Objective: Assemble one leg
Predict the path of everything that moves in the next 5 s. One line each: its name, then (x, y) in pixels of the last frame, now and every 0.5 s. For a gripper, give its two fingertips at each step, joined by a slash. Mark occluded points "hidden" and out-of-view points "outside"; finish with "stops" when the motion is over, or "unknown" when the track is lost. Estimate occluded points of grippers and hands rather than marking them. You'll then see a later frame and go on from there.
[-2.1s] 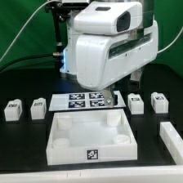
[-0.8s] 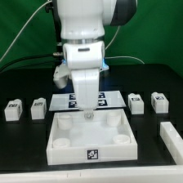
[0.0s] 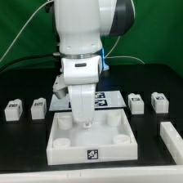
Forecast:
white square tabletop: (91, 137) (88, 142) (88, 142) (114, 147) (128, 150) stops
robot gripper: (87, 128)/(87, 111) (87, 122)/(87, 119) (87, 122)/(87, 119) (107, 127)/(106, 124) (120, 130)/(119, 127) (120, 136)/(116, 123) (120, 140)/(115, 120) (126, 128)/(129, 111) (136, 110)/(154, 95) (144, 97)/(173, 86) (146, 94)/(181, 87)

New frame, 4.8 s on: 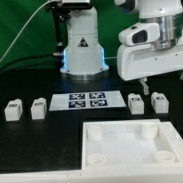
white table leg with markers: (160, 103) (160, 103) (160, 103) (160, 103) (160, 103) (162, 102) (161, 102) (157, 76) (156, 68) (153, 62) (146, 60)
robot gripper: (147, 94)/(181, 88) (145, 92)/(180, 86) (148, 97)/(180, 91) (148, 101)/(180, 96) (148, 105)/(179, 101) (155, 104)/(169, 103) (155, 104)/(168, 102) (151, 76)/(168, 73) (147, 63)/(167, 59) (141, 53)/(164, 48) (131, 47)/(157, 42)

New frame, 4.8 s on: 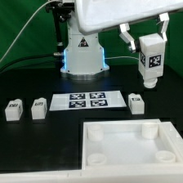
white table leg with markers: (151, 59) (137, 62) (132, 64) (141, 80) (156, 101) (170, 119) (169, 127) (166, 132) (164, 134) stops
robot gripper: (137, 47)/(162, 41) (123, 48)/(150, 44) (118, 48)/(145, 46) (127, 64)/(154, 62) (141, 86)/(168, 82) (154, 104)/(181, 99) (153, 112)/(181, 107) (150, 118)/(181, 111) (143, 120)/(181, 110) (143, 118)/(181, 107) (145, 110)/(181, 98)

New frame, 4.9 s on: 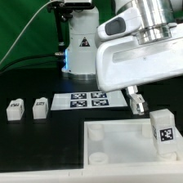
white table leg with markers: (164, 134) (164, 134) (164, 134) (164, 134) (163, 135) (165, 135) (168, 136) stops
robot gripper: (145, 108)/(181, 96) (145, 117)/(181, 104) (145, 126)/(181, 112) (145, 130)/(180, 120) (147, 126)/(172, 128) (151, 123)/(172, 134) (156, 120)/(177, 138) (151, 118)/(181, 125) (147, 134)/(181, 128) (151, 132)/(180, 131) (156, 129)/(178, 135)

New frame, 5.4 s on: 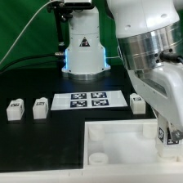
robot gripper: (160, 125)/(175, 138) (155, 125)/(181, 135) (153, 128)/(181, 132) (153, 133)/(181, 129) (152, 131)/(179, 133) (157, 128)/(172, 137) (154, 125)/(172, 142) (150, 127)/(181, 133) (146, 135)/(181, 128) (154, 132)/(179, 133) (152, 128)/(171, 137)

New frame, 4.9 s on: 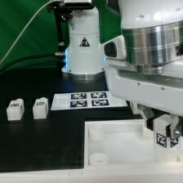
robot gripper: (151, 128)/(171, 136) (156, 126)/(168, 139) (148, 128)/(176, 135) (139, 130)/(181, 131) (145, 129)/(178, 133) (150, 128)/(173, 136) (157, 127)/(167, 139) (162, 125)/(162, 142) (161, 123)/(168, 143) (150, 125)/(181, 139) (150, 130)/(181, 137)

